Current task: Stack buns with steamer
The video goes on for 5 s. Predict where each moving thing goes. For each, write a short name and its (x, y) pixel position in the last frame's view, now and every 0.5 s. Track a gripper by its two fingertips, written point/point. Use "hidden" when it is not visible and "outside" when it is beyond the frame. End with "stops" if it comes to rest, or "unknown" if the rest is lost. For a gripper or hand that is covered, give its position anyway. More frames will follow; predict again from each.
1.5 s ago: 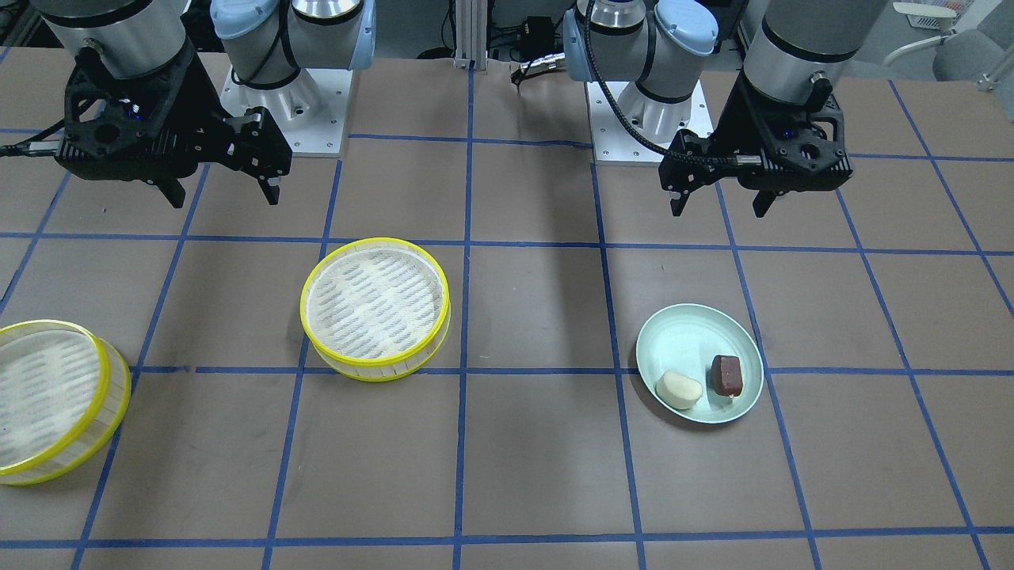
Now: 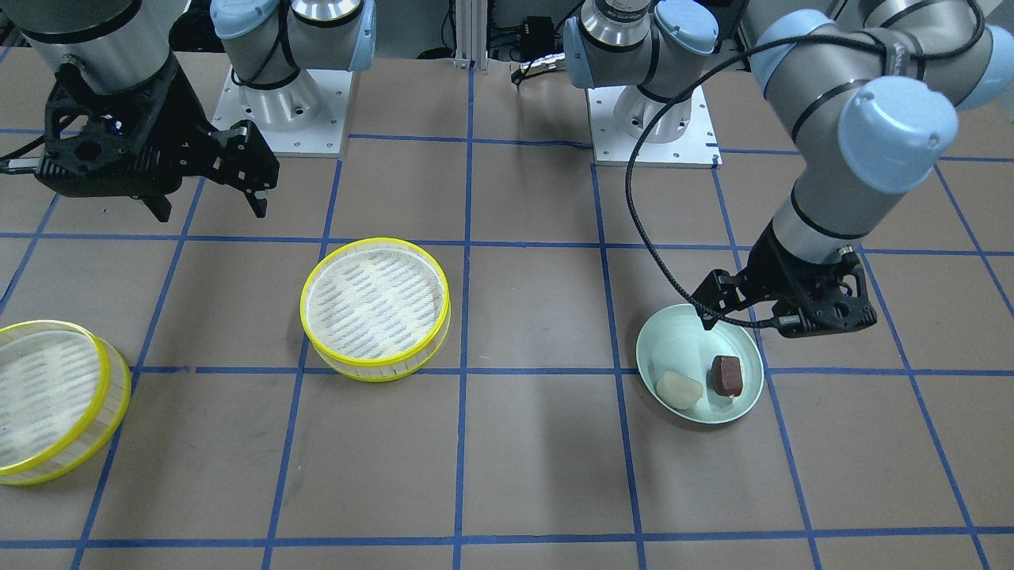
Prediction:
white bun: (680, 388) (680, 388) (680, 388) (680, 388) (680, 388) (680, 388) (658, 382) (625, 372) (535, 338) (418, 293) (402, 301)
yellow-rimmed steamer tray: (46, 401) (46, 401) (46, 401) (46, 401) (46, 401) (46, 401) (47, 400) (49, 399) (57, 380) (70, 352) (133, 328)
robot's left gripper: (771, 318)/(706, 326) (743, 370)/(684, 377) (727, 387)/(672, 393) (710, 389)/(659, 394) (704, 387)/(657, 392) (689, 384)/(660, 387) (682, 382)/(675, 383) (663, 377)/(655, 379) (510, 333)/(504, 334) (419, 294)/(414, 296) (408, 272)/(403, 274)
robot's right gripper: (258, 212)/(169, 216) (162, 239)/(67, 249) (74, 264)/outside (5, 309)/outside outside outside outside outside outside outside (42, 333)/(34, 334)

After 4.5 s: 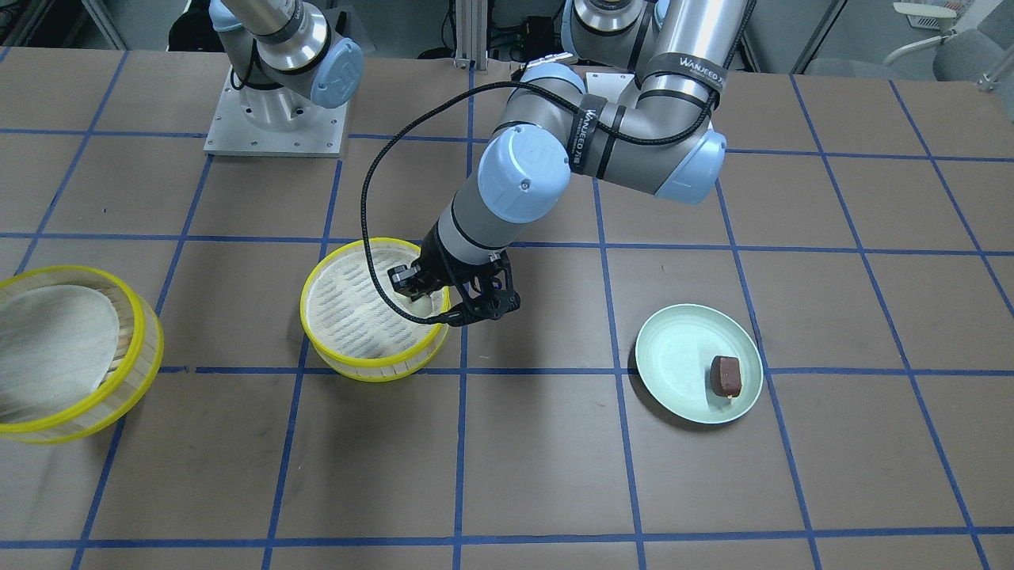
white bun: (417, 293) (402, 301) (388, 309) (374, 317) hidden hidden hidden hidden hidden hidden hidden
brown bun: (726, 375) (726, 375) (726, 375) (726, 375) (726, 375) (726, 375) (726, 375) (726, 375) (720, 372) (714, 363) (711, 349)
yellow-rimmed steamer tray: (70, 352) (133, 328) (197, 304) (260, 281) (330, 277) (351, 279) (357, 282) (364, 284) (375, 285) stops
robot's left gripper: (419, 294)/(414, 296) (408, 272)/(403, 274) (431, 272)/(393, 281) (508, 301)/(448, 312) (689, 343)/(621, 343) (760, 373)/(692, 368) (749, 395)/(688, 389) (752, 394)/(696, 385) (719, 376)/(696, 374) (725, 378)/(715, 378) (735, 366)/(727, 367)
robot's right gripper: outside (43, 333)/(35, 334) (123, 303)/(115, 304) (186, 291)/(179, 292) (263, 287)/(257, 288) (288, 287)/(281, 288) (289, 295)/(283, 295) (292, 301)/(286, 301) (307, 299)/(301, 300) (307, 300)/(300, 301) (308, 311)/(302, 313)

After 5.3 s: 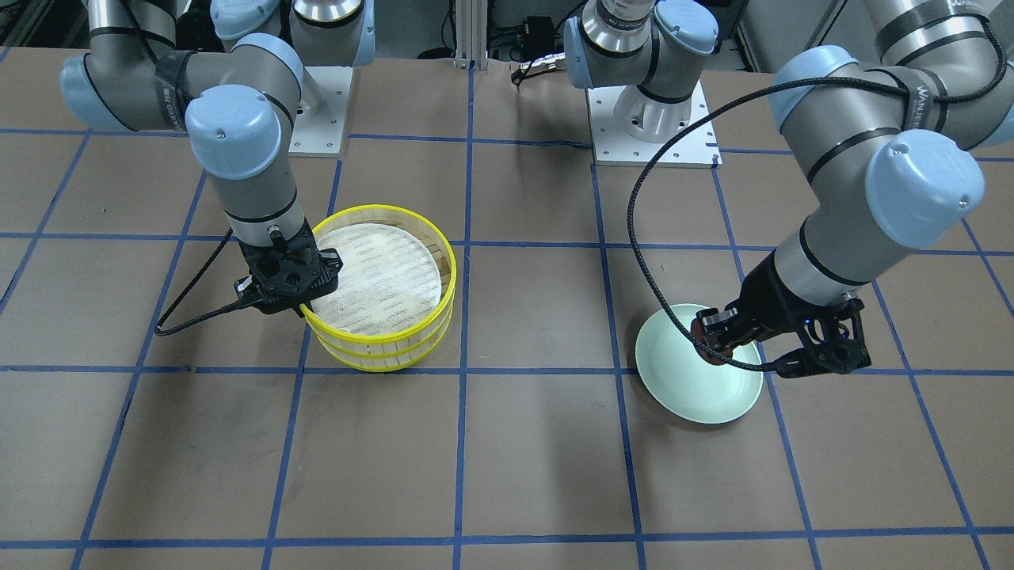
brown bun: (708, 339) (683, 333) (658, 325) (631, 316) (605, 306) hidden hidden hidden hidden (406, 271) (406, 271)
robot's left gripper: (716, 350)/(708, 351) (685, 339)/(677, 340) (673, 334)/(664, 335) (669, 333)/(661, 335) (625, 318)/(617, 320) (501, 261)/(493, 262) (425, 234)/(417, 235) (422, 243)/(411, 244) (436, 246)/(384, 249) (474, 265)/(406, 245) (610, 273)/(537, 266)
robot's right gripper: (310, 311)/(304, 313) (310, 310)/(304, 313) (311, 310)/(305, 313) (323, 303)/(284, 315) (310, 300)/(234, 309) (271, 225)/(178, 220) (270, 186)/(180, 175) (279, 176)/(193, 164) (284, 177)/(198, 166) stops

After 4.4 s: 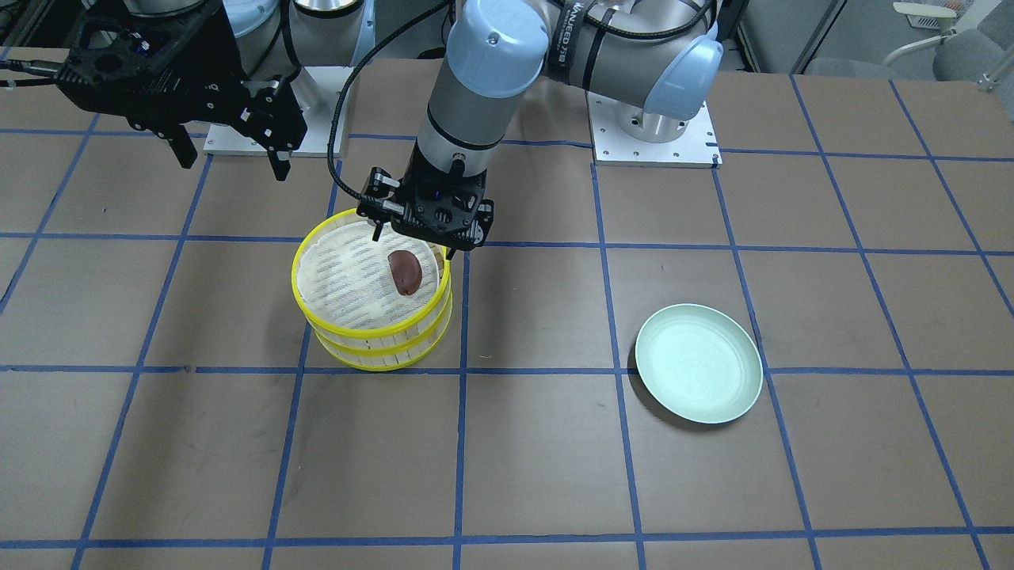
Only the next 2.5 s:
robot's left gripper: (448, 256)/(382, 240) (580, 275)/(508, 266) (698, 251)/(623, 253) (752, 219)/(675, 223) (757, 189)/(679, 192) (756, 178)/(679, 181)

